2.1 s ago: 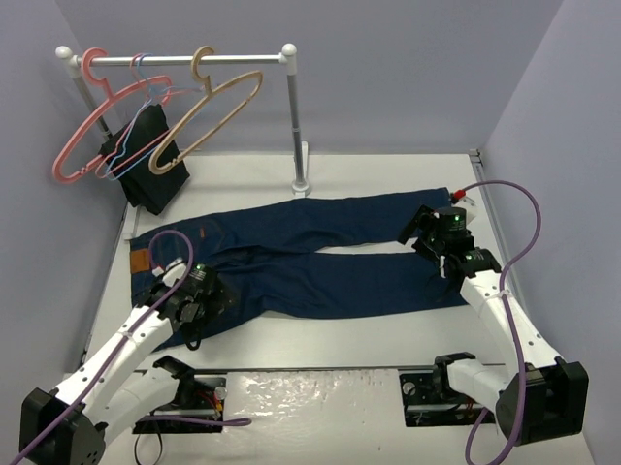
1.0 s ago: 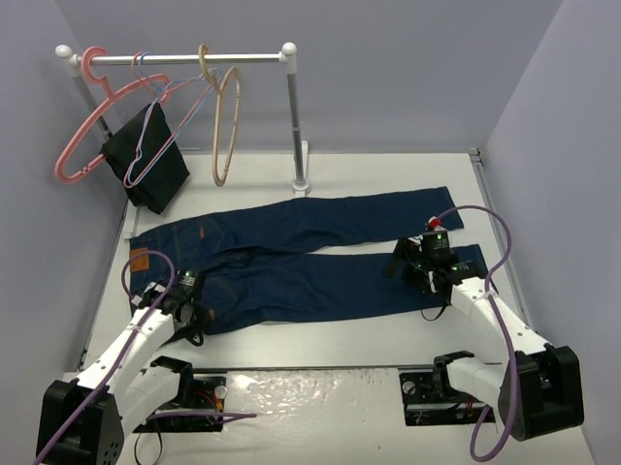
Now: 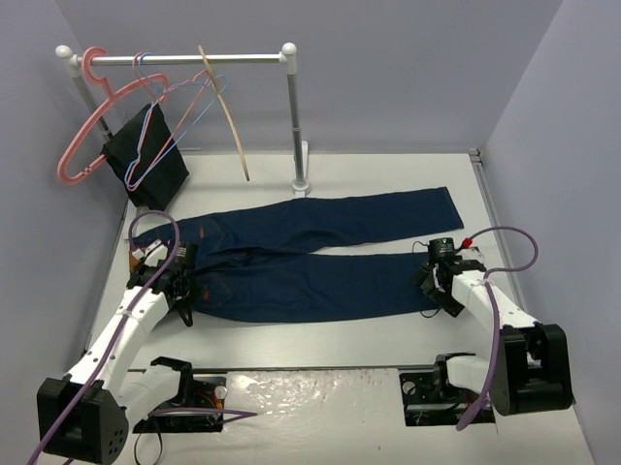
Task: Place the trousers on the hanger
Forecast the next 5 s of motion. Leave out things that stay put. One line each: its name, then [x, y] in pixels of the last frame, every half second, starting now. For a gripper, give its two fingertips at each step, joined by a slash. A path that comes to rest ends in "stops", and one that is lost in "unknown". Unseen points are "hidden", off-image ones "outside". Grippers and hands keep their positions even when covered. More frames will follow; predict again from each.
dark blue jeans: [287, 262] [287, 260] [287, 248] [282, 262] [278, 253] [277, 252] [275, 253] [273, 253] [265, 253] [267, 258] [283, 270]
left gripper: [196, 295]/[190, 303] [186, 293]/[181, 299] [179, 277]/[175, 283] [163, 301]/[159, 307] [179, 263]/[176, 268] [186, 256]/[183, 262] [187, 252]/[184, 258] [177, 222]/[189, 241] [176, 217]/[197, 247] [176, 239]/[196, 258] [157, 237]/[186, 229]
right gripper: [427, 294]/[416, 281] [425, 287]/[421, 281] [434, 265]/[432, 260] [445, 262]/[442, 256] [435, 217]/[433, 211] [427, 208]/[425, 202] [421, 191]/[418, 186] [421, 179]/[411, 176] [416, 190]/[399, 186] [413, 225]/[397, 217] [423, 266]/[411, 258]

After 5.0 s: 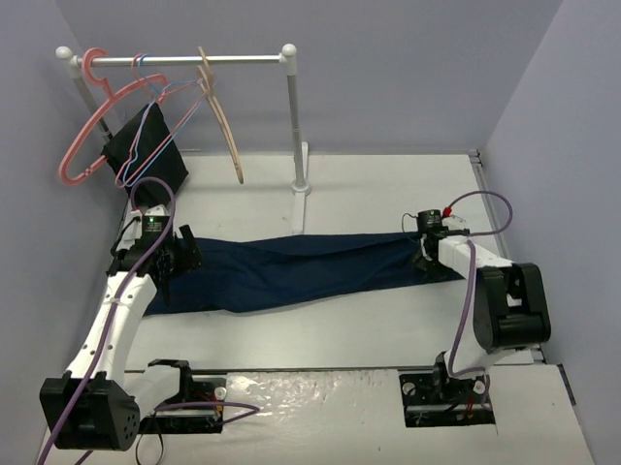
dark blue jeans: [284, 271] [290, 271] [290, 271] [290, 271] [290, 271] [290, 271] [288, 271] [261, 271] stops
left gripper: [155, 237]/[185, 227] [156, 235]/[195, 232] [156, 235]/[196, 232] [156, 235]/[196, 232] [160, 234]/[199, 231] [196, 231]/[231, 226] [219, 234]/[243, 257] [182, 237]/[206, 257] [170, 220]/[198, 240] [164, 230]/[199, 223] [165, 230]/[202, 225]
right gripper: [424, 269]/[412, 261] [429, 241]/[411, 233] [396, 251]/[378, 246] [384, 243]/[366, 239] [385, 234]/[365, 230] [413, 259]/[395, 251] [420, 259]/[402, 251] [401, 256]/[385, 248] [425, 241]/[409, 227] [451, 243]/[437, 227] [448, 236]/[432, 224]

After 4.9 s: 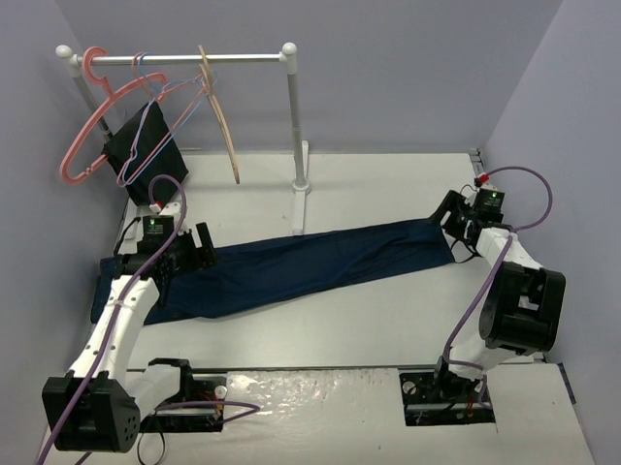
dark blue jeans: [258, 271] [258, 271] [263, 270] [268, 269] [270, 268] [271, 267] [271, 268] [271, 268] [270, 270] [270, 271] [271, 275]
left gripper: [165, 230]/[202, 225] [165, 230]/[202, 225] [165, 230]/[202, 225] [166, 230]/[203, 225] [166, 230]/[202, 225] [166, 230]/[202, 226] [180, 230]/[218, 228] [235, 223]/[265, 219] [236, 233]/[263, 229] [237, 242]/[262, 239] [233, 250]/[256, 247]
right gripper: [449, 234]/[431, 220] [447, 240]/[437, 232] [450, 238]/[443, 231] [454, 236]/[448, 230] [453, 229]/[448, 224] [451, 224]/[445, 218] [445, 221]/[429, 211] [429, 223]/[409, 214] [411, 234]/[393, 225] [393, 244]/[377, 236] [385, 259]/[370, 252]

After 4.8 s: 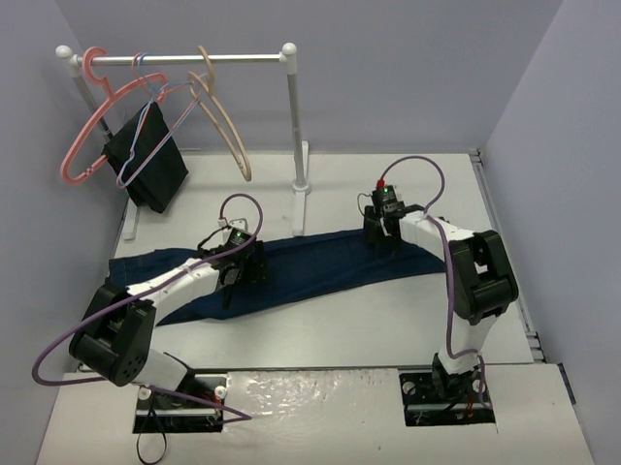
left gripper: [238, 248]/[261, 245] [221, 248]/[247, 245] [188, 232]/[229, 228] [172, 236]/[219, 235] [163, 240]/[213, 240] [163, 240]/[213, 240] [163, 240]/[213, 240] [164, 240]/[214, 240] [165, 240]/[216, 240] stops
right gripper: [382, 251]/[367, 243] [383, 261]/[367, 255] [358, 229]/[338, 228] [340, 244]/[323, 238] [329, 255]/[315, 247] [331, 253]/[320, 247] [332, 251]/[324, 247] [333, 242]/[326, 239] [334, 238]/[322, 228] [376, 235]/[361, 226] [436, 233]/[420, 226]

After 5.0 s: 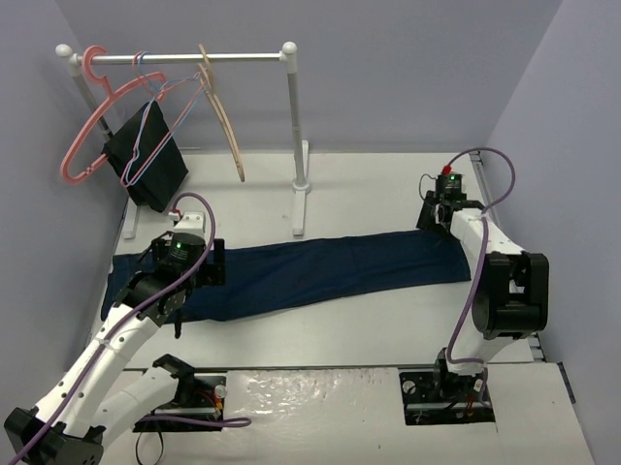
left gripper: [169, 239]/[219, 240] [171, 241]/[221, 242] [169, 240]/[220, 241] [168, 240]/[219, 240] [168, 240]/[218, 240] [168, 240]/[219, 240] [169, 240]/[220, 240] [193, 242]/[235, 238] [205, 246]/[237, 242] [201, 240]/[232, 234] [201, 228]/[234, 220]
right gripper: [435, 233]/[418, 227] [461, 232]/[444, 223] [461, 229]/[445, 220] [458, 234]/[446, 227] [456, 234]/[449, 229] [459, 228]/[450, 223] [463, 221]/[447, 214] [407, 241]/[388, 233] [397, 264]/[380, 255] [415, 250]/[398, 241] [423, 239]/[406, 228]

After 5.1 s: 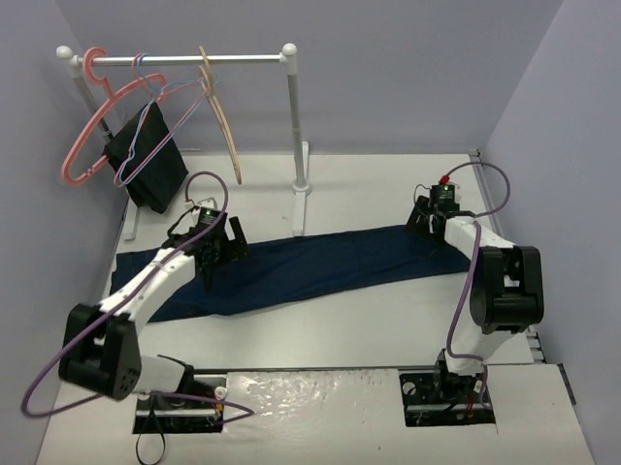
dark blue jeans: [278, 269] [278, 268] [278, 268] [278, 268] [297, 261] [339, 250] [375, 246] [367, 252] [365, 254] [362, 243] [343, 245]
left gripper: [201, 227]/[234, 218] [165, 226]/[212, 220] [161, 234]/[213, 232] [161, 234]/[213, 232] [161, 234]/[213, 232] [162, 235]/[214, 233] [164, 235]/[218, 233] [264, 205]/[297, 203] [345, 209]/[366, 206] [342, 199]/[363, 196] [282, 209]/[311, 207]
right gripper: [424, 237]/[408, 227] [463, 239]/[449, 227] [459, 248]/[445, 238] [451, 248]/[440, 241] [463, 218]/[457, 212] [497, 168]/[493, 162] [529, 138]/[526, 131] [504, 165]/[501, 158] [497, 175]/[494, 168] [491, 172]/[488, 165] [431, 177]/[427, 171]

